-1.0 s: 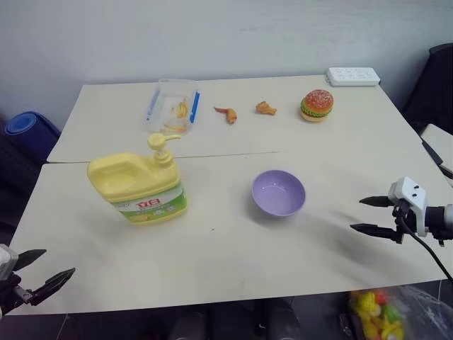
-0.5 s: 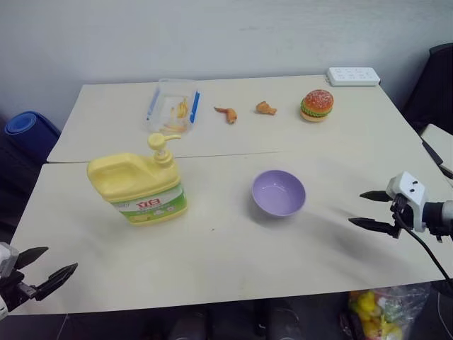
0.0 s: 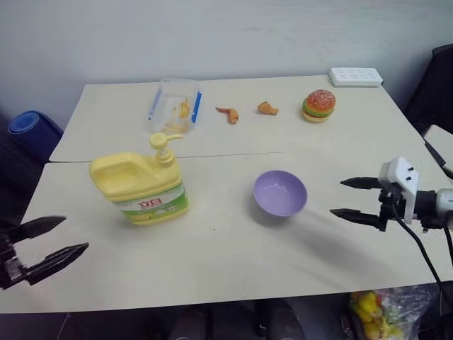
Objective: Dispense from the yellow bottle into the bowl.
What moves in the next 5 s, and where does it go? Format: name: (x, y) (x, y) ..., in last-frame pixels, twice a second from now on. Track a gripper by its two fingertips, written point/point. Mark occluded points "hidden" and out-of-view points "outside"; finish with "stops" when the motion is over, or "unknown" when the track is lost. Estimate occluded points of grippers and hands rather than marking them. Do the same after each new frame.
purple bowl: (278, 193) (278, 193) (278, 193) (277, 192) (280, 190) (235, 148) (207, 144) (193, 142) (177, 140) (172, 137) (170, 137)
yellow bottle pump head: (160, 141) (157, 142) (157, 142) (157, 142) (157, 142) (149, 143) (149, 143) (141, 144) stops
left gripper: (67, 218)/(89, 243) (161, 220)/(157, 280) (166, 210)/(159, 264) (171, 200)/(166, 251) (173, 173)/(173, 224) (118, 89)/(131, 122) (134, 120)/(134, 124) (142, 126)/(142, 130) (144, 136)/(143, 140) (143, 139)/(142, 142) (142, 141)/(141, 144)
right gripper: (340, 183)/(330, 211) (283, 197)/(275, 230) (269, 203)/(263, 220) (265, 208)/(263, 214) (268, 207)/(265, 212) (242, 167)/(239, 177) (219, 161)/(217, 172) (210, 162)/(211, 171) (197, 161)/(199, 170) (193, 158)/(195, 167) (191, 157)/(193, 166)

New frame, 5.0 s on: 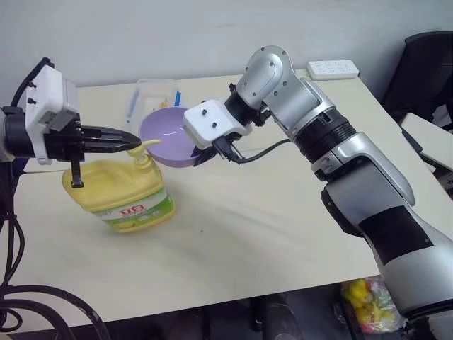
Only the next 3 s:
purple bowl: (170, 137) (170, 138) (171, 140) (171, 142) (202, 148) (255, 169) (285, 176)
left gripper: (142, 141)/(141, 144) (141, 142)/(140, 146) (140, 143)/(139, 147) (139, 142)/(139, 146) (123, 131)/(128, 162) (127, 166)/(135, 217) (132, 179)/(142, 231)
right gripper: (191, 157)/(193, 166) (192, 158)/(194, 168) (193, 160)/(195, 170) (193, 161)/(195, 171) (220, 166)/(220, 176) (264, 187)/(262, 194) (285, 195)/(284, 200)

